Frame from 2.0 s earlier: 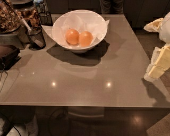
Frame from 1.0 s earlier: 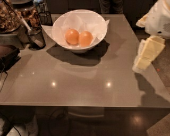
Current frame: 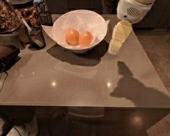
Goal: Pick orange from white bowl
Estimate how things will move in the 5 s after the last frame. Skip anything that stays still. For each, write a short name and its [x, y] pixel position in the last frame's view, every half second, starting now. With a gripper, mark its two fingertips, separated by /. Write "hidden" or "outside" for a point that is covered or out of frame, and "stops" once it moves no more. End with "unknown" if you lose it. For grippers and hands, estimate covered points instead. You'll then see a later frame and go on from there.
robot gripper with yellow fingers: [112, 53]/[120, 14] [103, 44]/[112, 8] [97, 40]/[106, 6] [93, 39]/[100, 6] [88, 37]/[95, 7] [85, 36]/[92, 9] [87, 37]/[93, 10] [86, 38]/[91, 13] [84, 40]/[89, 16] [83, 41]/[88, 18] [83, 42]/[87, 20]

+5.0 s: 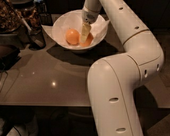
orange: [86, 39] [86, 39] [86, 39] [86, 39] [86, 39] [86, 39] [86, 39] [86, 39] [86, 38] [85, 37] [84, 34]
robot gripper with yellow fingers: [83, 42]/[87, 20] [84, 43]/[88, 21] [83, 45]/[88, 23] [83, 46]/[87, 25] [82, 47]/[86, 26] [82, 47]/[86, 28] [84, 46]/[87, 30] [85, 46]/[88, 31] [85, 46]/[88, 31] [84, 44]/[87, 29] [82, 41]/[85, 26]

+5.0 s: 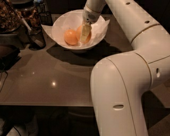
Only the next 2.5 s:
orange: [84, 34] [82, 31] [80, 29] [80, 29] [81, 33] [82, 36]
robot gripper with yellow fingers: [82, 41]/[85, 26] [81, 39]/[83, 22] [79, 38]/[82, 20] [78, 39]/[81, 19] [78, 43]/[82, 22] [78, 47]/[83, 25]

